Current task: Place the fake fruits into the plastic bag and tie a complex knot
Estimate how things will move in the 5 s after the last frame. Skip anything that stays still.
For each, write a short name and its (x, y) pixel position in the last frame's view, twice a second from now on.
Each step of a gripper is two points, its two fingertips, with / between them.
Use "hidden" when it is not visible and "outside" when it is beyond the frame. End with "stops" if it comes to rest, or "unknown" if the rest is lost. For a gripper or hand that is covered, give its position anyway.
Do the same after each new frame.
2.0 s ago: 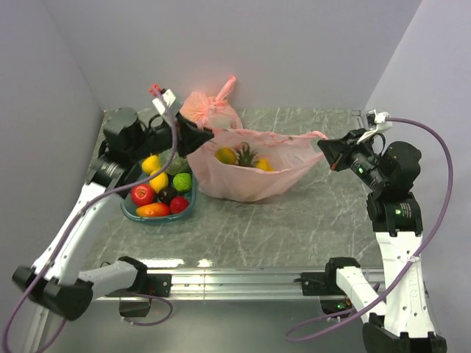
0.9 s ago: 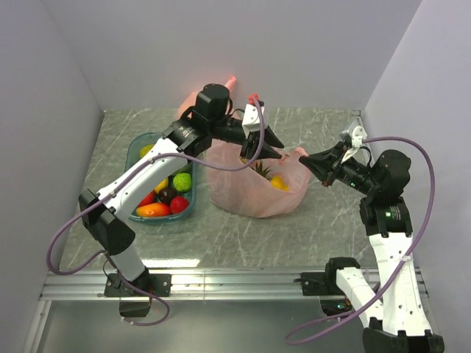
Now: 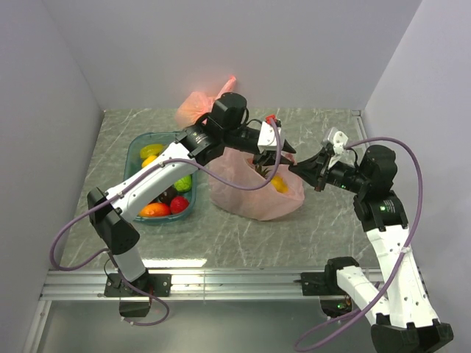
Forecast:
pink plastic bag with fake fruits: (256, 183) (257, 183) (255, 182) (253, 182) (253, 183) (254, 186) (254, 188) (254, 188) (255, 188) (255, 195) (255, 197)
robot's left gripper: (295, 153)/(294, 163) (293, 159)/(293, 162) (290, 158)/(290, 158) (292, 151)/(292, 151) (294, 145)/(294, 145) (256, 152)/(254, 183) (273, 138)/(269, 166) (267, 164)/(267, 164) (261, 186)/(261, 186) (261, 200)/(261, 200) (261, 198)/(261, 199)
robot's right gripper: (289, 166)/(289, 166) (289, 167)/(289, 167) (287, 175)/(300, 151) (276, 164)/(285, 142) (268, 156)/(268, 155) (272, 163)/(272, 163) (275, 170)/(275, 170) (276, 169)/(276, 169) (280, 159)/(280, 159) (277, 173)/(277, 173) (274, 173)/(274, 173)

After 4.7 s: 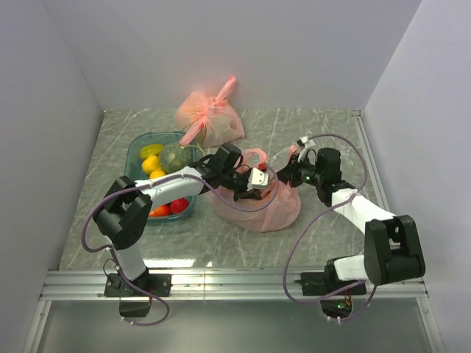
robot's left gripper: (261, 199)/(261, 199) (259, 188)/(258, 203) (238, 129)/(246, 156) (236, 140)/(240, 163) (242, 151)/(243, 172) (247, 161)/(247, 161) (237, 174)/(237, 174) (239, 171)/(239, 171) (252, 176)/(252, 176) (259, 175)/(259, 175) (263, 173)/(263, 173)
robot's right gripper: (276, 174)/(276, 174) (273, 173)/(273, 173) (272, 175)/(272, 175) (269, 173)/(269, 173) (267, 174)/(267, 174) (264, 166)/(264, 166) (252, 176)/(259, 164) (275, 178)/(288, 163) (271, 174)/(271, 174) (262, 188)/(264, 183) (257, 186)/(258, 182)

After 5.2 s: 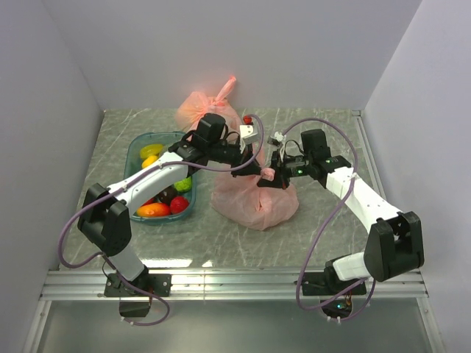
robot's left gripper: (263, 172)/(263, 173) (236, 127)/(241, 140) (246, 125)/(251, 140) (249, 137)/(251, 148) (252, 146)/(252, 148) (234, 153)/(234, 153) (245, 176)/(245, 176) (254, 172)/(254, 172) (256, 171)/(256, 171) (240, 162)/(240, 162) (246, 178)/(246, 178)
robot's right gripper: (257, 184)/(257, 184) (257, 184)/(257, 184) (257, 188)/(257, 188) (257, 190)/(257, 190) (257, 190)/(257, 190) (254, 187)/(254, 187) (256, 192)/(256, 191) (257, 195)/(261, 181) (255, 182)/(262, 171) (258, 176)/(258, 176) (257, 178)/(257, 178)

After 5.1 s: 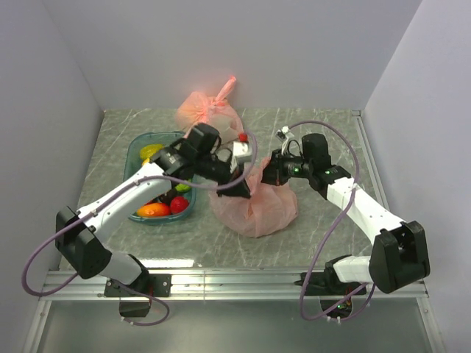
pink plastic bag with fake fruits: (254, 200) (255, 203) (257, 203) (261, 207) (262, 207) (260, 209) (252, 215) stops
robot's left gripper: (251, 196)/(251, 196) (249, 200)/(249, 200) (259, 187)/(259, 187) (265, 190)/(265, 190) (266, 192)/(266, 192) (268, 195)/(268, 195) (269, 198)/(269, 198) (269, 200)/(269, 200) (269, 204)/(269, 204) (274, 201)/(274, 201) (276, 200)/(276, 200)
robot's right gripper: (256, 178)/(256, 178) (258, 185)/(258, 185) (252, 183)/(252, 183) (257, 192)/(266, 184) (279, 181)/(285, 179) (260, 193)/(269, 194) (248, 195)/(255, 199) (268, 193)/(273, 193) (259, 188)/(265, 189) (251, 196)/(258, 197) (260, 193)/(272, 193)

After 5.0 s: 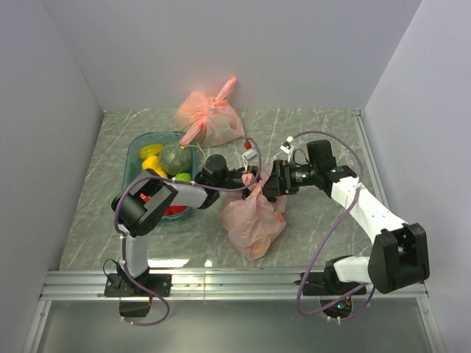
pink plastic bag with fake fruits: (254, 216) (255, 216) (255, 216) (255, 216) (255, 216) (255, 213) (255, 213) (255, 213) (250, 207) (246, 205) (249, 202)
robot's left gripper: (276, 200)/(276, 200) (276, 200)/(276, 200) (276, 201)/(276, 201) (276, 201)/(276, 201) (275, 202)/(275, 203) (238, 180)/(240, 185) (231, 180)/(240, 192) (246, 184)/(249, 185) (225, 176)/(225, 176) (205, 187)/(205, 187) (209, 182)/(209, 182)
robot's right gripper: (258, 194)/(269, 193) (277, 193)/(284, 192) (273, 194)/(278, 193) (270, 195)/(273, 194) (273, 196)/(273, 196) (274, 193)/(274, 193) (270, 193)/(270, 193) (270, 193)/(270, 193) (286, 191)/(286, 191) (303, 203)/(303, 203) (312, 201)/(312, 201)

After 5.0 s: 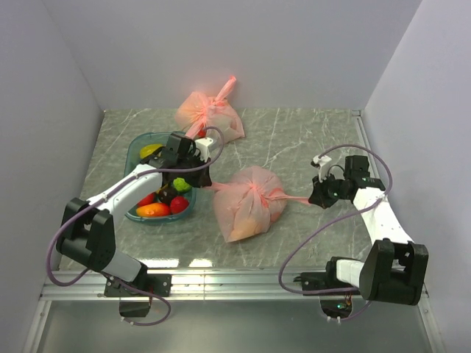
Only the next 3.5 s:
pink plastic bag with fake fruits: (249, 202) (249, 205) (248, 206) (246, 207) (249, 195) (251, 185) stops
robot's left gripper: (209, 182)/(209, 182) (212, 183)/(212, 183) (210, 172)/(221, 181) (208, 189)/(214, 194) (212, 174)/(212, 174) (213, 169)/(215, 171) (194, 134)/(212, 144) (177, 155)/(197, 163)
robot's right gripper: (312, 201)/(312, 201) (311, 202)/(311, 202) (298, 199)/(309, 185) (288, 215)/(295, 201) (302, 191)/(302, 191) (302, 188)/(302, 187) (296, 171)/(313, 157) (286, 187)/(300, 173)

